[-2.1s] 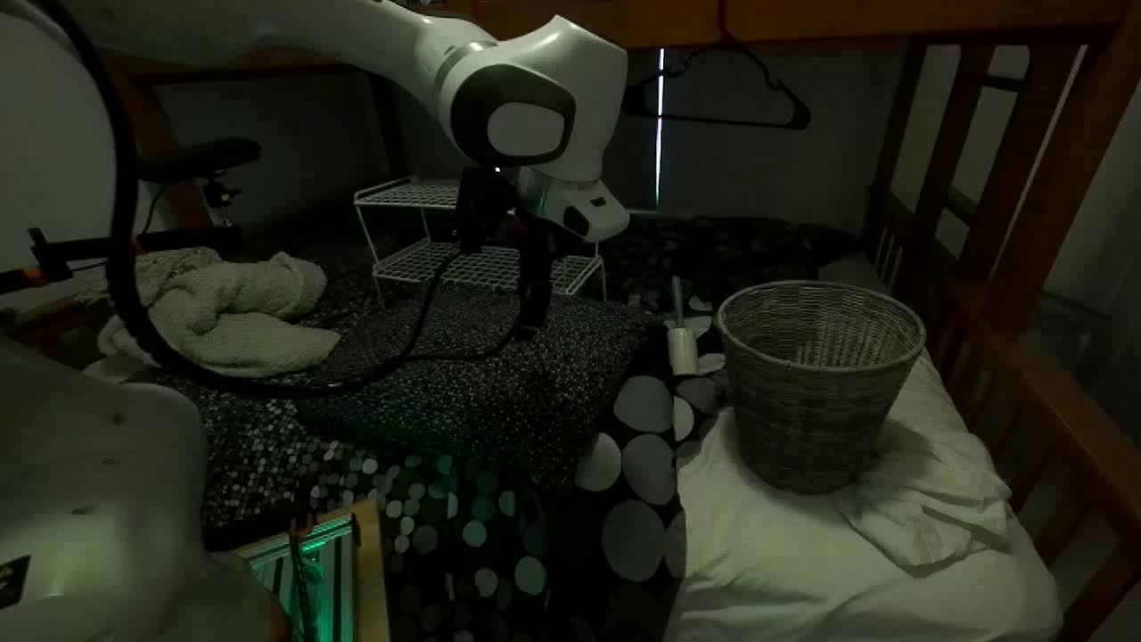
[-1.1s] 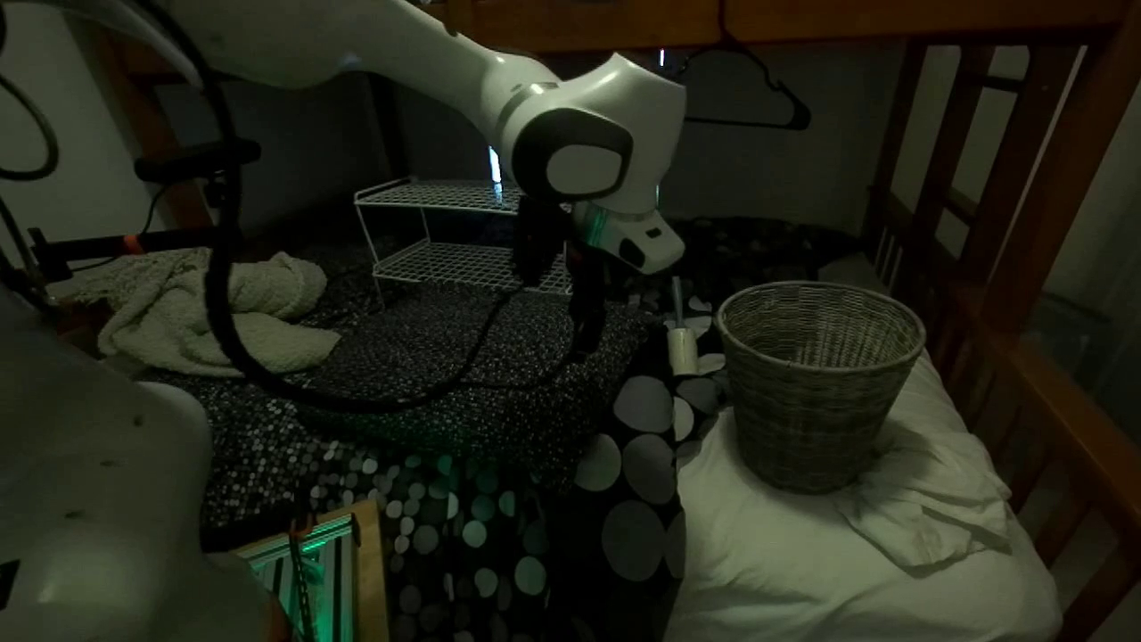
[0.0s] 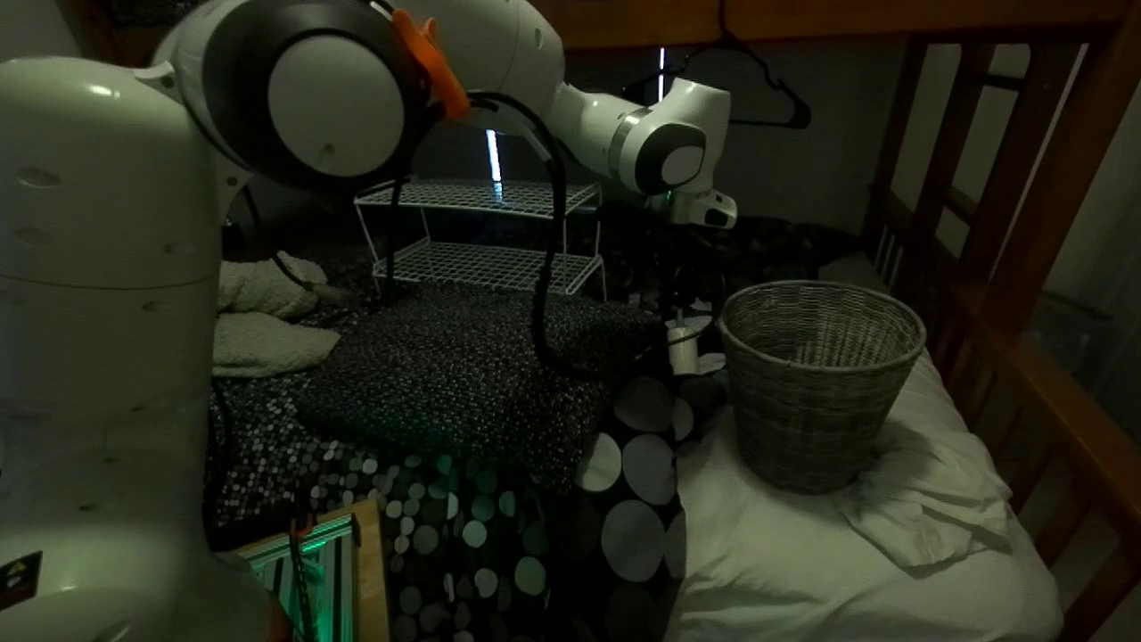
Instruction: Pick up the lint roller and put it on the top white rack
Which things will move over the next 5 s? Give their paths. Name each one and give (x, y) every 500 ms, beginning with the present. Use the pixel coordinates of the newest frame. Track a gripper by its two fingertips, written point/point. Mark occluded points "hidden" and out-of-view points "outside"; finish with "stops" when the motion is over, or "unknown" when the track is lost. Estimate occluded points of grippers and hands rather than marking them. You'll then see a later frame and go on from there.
gripper: (669, 320)/(638, 293) (695, 302)/(654, 290) (719, 295)/(675, 294) (720, 295)/(677, 295) (716, 290)/(674, 295) (698, 284)/(660, 290) (697, 283)/(659, 288) (690, 286)/(652, 289) (691, 298)/(656, 298) (686, 300)/(670, 301) (686, 289)/(682, 289)

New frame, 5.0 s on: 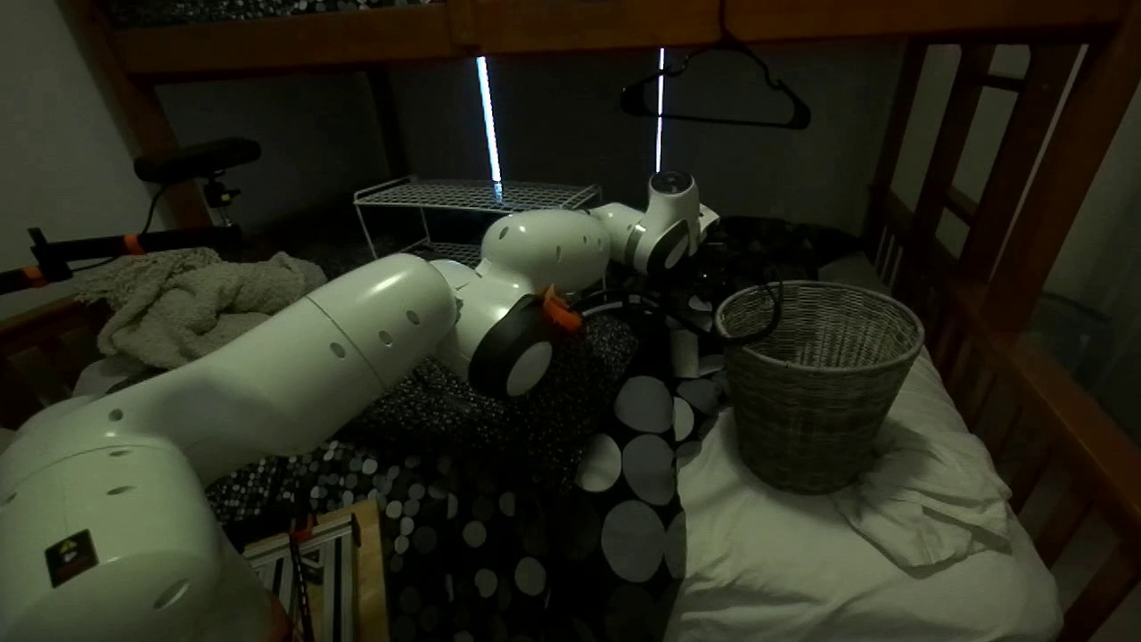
white lint roller with blue handle: (681, 332) (681, 332) (681, 332) (681, 332) (689, 324) (701, 312) (726, 284) (733, 260) (715, 248) (712, 250) (670, 234)
gripper: (686, 289)/(682, 289) (705, 253)/(700, 253) (697, 284)/(674, 283) (701, 297)/(663, 294) (691, 305)/(673, 303) (694, 300)/(683, 300) (734, 246)/(722, 247) (744, 220)/(732, 222) (712, 201)/(700, 204) (710, 203)/(698, 206) (655, 191)/(644, 198)

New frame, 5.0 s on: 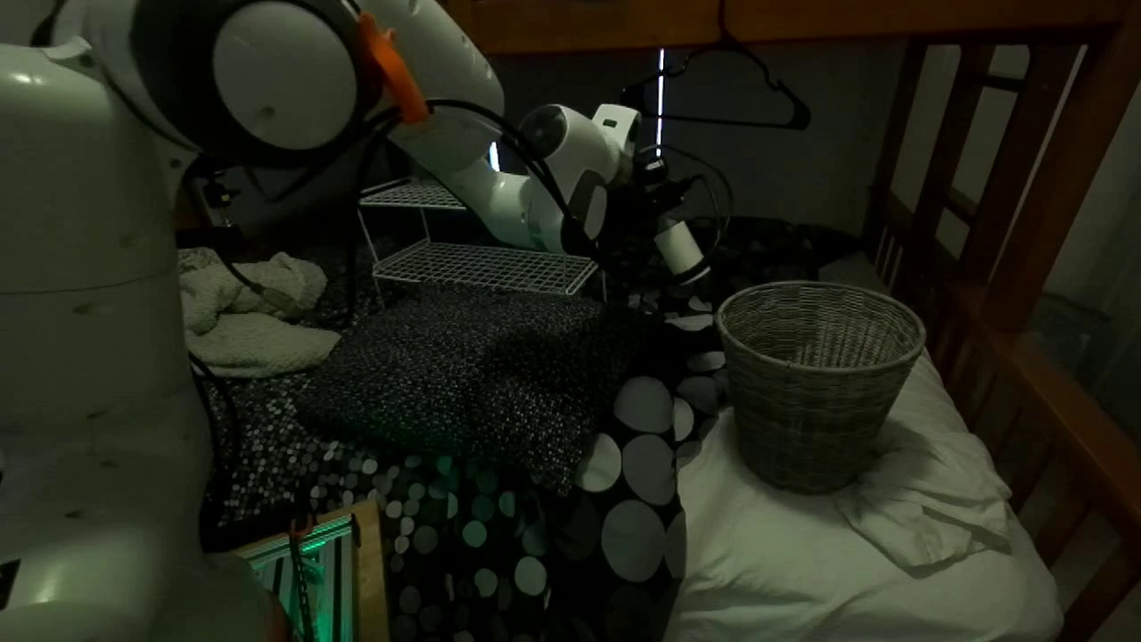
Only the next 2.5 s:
white lint roller with blue handle: (670, 234) (632, 212) (594, 189) (562, 175) (544, 175) (525, 175)
gripper: (655, 191)/(644, 198) (589, 165)/(581, 176) (561, 152)/(554, 164) (515, 154)/(510, 165) (501, 171)/(499, 182) (487, 167)/(486, 177)

